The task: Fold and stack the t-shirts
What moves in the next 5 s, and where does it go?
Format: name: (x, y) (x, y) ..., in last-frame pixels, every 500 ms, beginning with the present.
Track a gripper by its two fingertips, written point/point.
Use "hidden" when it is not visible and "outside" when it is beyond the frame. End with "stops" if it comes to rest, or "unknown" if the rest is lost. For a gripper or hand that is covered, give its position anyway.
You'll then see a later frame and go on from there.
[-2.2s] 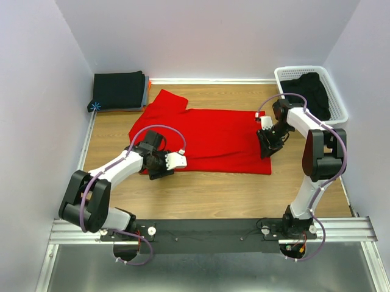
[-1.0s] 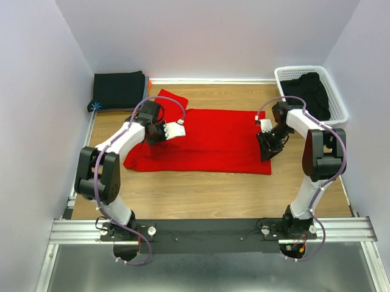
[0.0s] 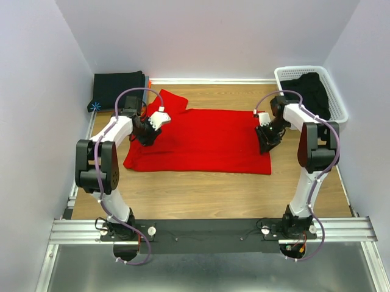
robot's left gripper: (149, 139)/(153, 145) (151, 134)/(155, 139) (144, 133)/(150, 139) (143, 158)/(147, 162) (141, 166)/(145, 171) (150, 95)/(157, 101) (155, 96)/(161, 101) (155, 99)/(162, 103) (153, 97)/(160, 101) (153, 100)/(159, 104) (153, 102)/(159, 105)
robot's right gripper: (260, 153)/(266, 152) (260, 148)/(266, 146) (262, 139)/(268, 137) (261, 158)/(266, 156) (266, 162)/(272, 159) (258, 112)/(264, 110) (253, 111)/(260, 109) (253, 110)/(260, 106) (255, 109)/(256, 109) (255, 110)/(256, 109) (254, 112)/(260, 109)

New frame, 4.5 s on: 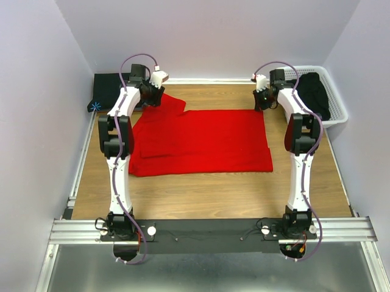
robot's left gripper: (153, 100)/(159, 104) (153, 102)/(159, 105) (153, 103)/(160, 106) (153, 103)/(160, 107) (152, 102)/(159, 106) (150, 98)/(157, 102) (153, 104)/(156, 106) (154, 104)/(154, 104) (150, 97)/(150, 97) (144, 108)/(144, 108) (143, 124)/(143, 124)
robot's right gripper: (255, 110)/(256, 109) (254, 112)/(260, 109) (255, 107)/(262, 105) (260, 110)/(267, 107) (261, 109)/(262, 109) (260, 109)/(260, 109) (260, 110)/(260, 110) (259, 111)/(259, 111) (262, 105)/(262, 105) (265, 112)/(265, 112) (266, 121)/(266, 121)

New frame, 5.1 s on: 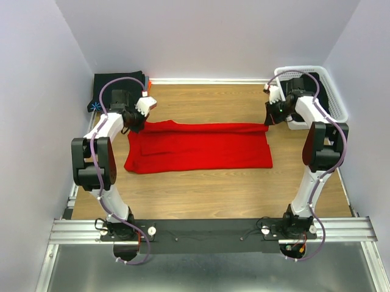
robot's left gripper: (143, 128)/(143, 128) (144, 135)/(144, 135) (143, 134)/(143, 134) (142, 134)/(142, 134) (140, 136)/(144, 139) (144, 129)/(148, 132) (140, 130)/(145, 132) (138, 124)/(143, 126) stops
robot's right gripper: (265, 124)/(265, 124) (265, 134)/(265, 134) (265, 130)/(265, 130) (266, 123)/(266, 123) (264, 128)/(268, 125) (239, 112)/(242, 110) (190, 114)/(194, 112) (169, 122)/(173, 122) (167, 122)/(171, 122) (165, 125)/(170, 125) (165, 125)/(171, 124)

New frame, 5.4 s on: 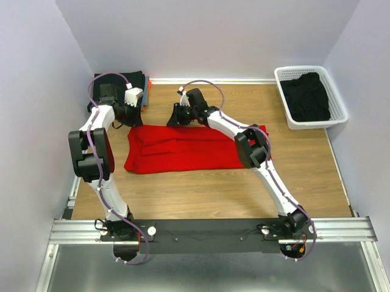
robot's left gripper: (138, 123)/(143, 124) (139, 129)/(144, 130) (137, 128)/(142, 130) (136, 127)/(141, 129) (139, 129)/(140, 129) (138, 125)/(138, 125) (140, 133)/(140, 133) (143, 151)/(143, 151) (144, 140)/(144, 140) (142, 138)/(145, 140) (151, 145)/(151, 145)
robot's right gripper: (166, 125)/(169, 125) (167, 126)/(167, 126) (167, 127)/(167, 127) (167, 128)/(167, 128) (167, 129)/(167, 129) (166, 123)/(166, 123) (169, 129)/(169, 129) (172, 141)/(172, 141) (173, 146)/(173, 146) (180, 136)/(188, 134) (226, 130)/(230, 128)

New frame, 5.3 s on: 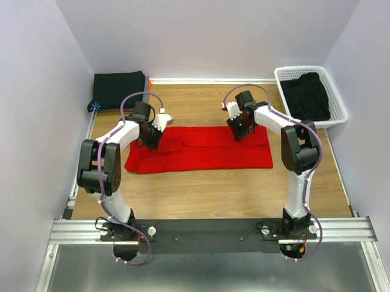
red t-shirt: (199, 149) (208, 152) (219, 154) (221, 149) (218, 141) (213, 138) (210, 139) (207, 141) (203, 143) stops
robot's left gripper: (157, 148)/(157, 148) (185, 109)/(185, 109) (186, 101)/(186, 101) (186, 132)/(186, 132) (185, 110)/(185, 110) (167, 94)/(179, 101) (152, 93)/(170, 104) (150, 101)/(167, 112) (157, 122)/(168, 138) (184, 178)/(178, 197) (187, 197)/(180, 208)
robot's right gripper: (236, 140)/(239, 138) (244, 168)/(247, 165) (231, 162)/(234, 159) (241, 164)/(244, 162) (226, 171)/(229, 170) (209, 175)/(212, 174) (215, 160)/(218, 157) (226, 177)/(228, 174) (216, 182)/(219, 174) (227, 201)/(225, 188) (225, 204)/(223, 192)

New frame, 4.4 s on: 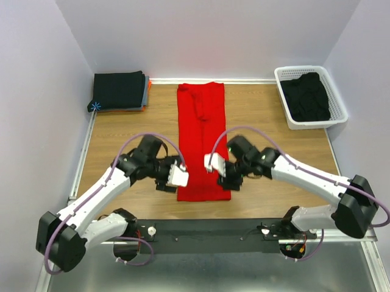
red t-shirt: (203, 143) (203, 143) (203, 143) (203, 140) (203, 135) (203, 130) (202, 124) (202, 120) stops
robot's left gripper: (181, 168)/(177, 188) (188, 196)/(180, 209) (188, 195)/(183, 203) (186, 196)/(186, 196) (187, 185)/(187, 185) (185, 155)/(185, 155) (184, 130)/(184, 130) (185, 121)/(185, 121) (184, 119)/(184, 120) (175, 98)/(179, 109) (188, 132)/(192, 136)
robot's right gripper: (223, 190)/(223, 177) (224, 202)/(222, 191) (223, 201)/(220, 193) (220, 196)/(220, 196) (221, 184)/(221, 184) (222, 155)/(222, 155) (219, 132)/(219, 132) (219, 123)/(219, 123) (218, 120)/(218, 117) (223, 107)/(227, 99) (215, 133)/(218, 131)

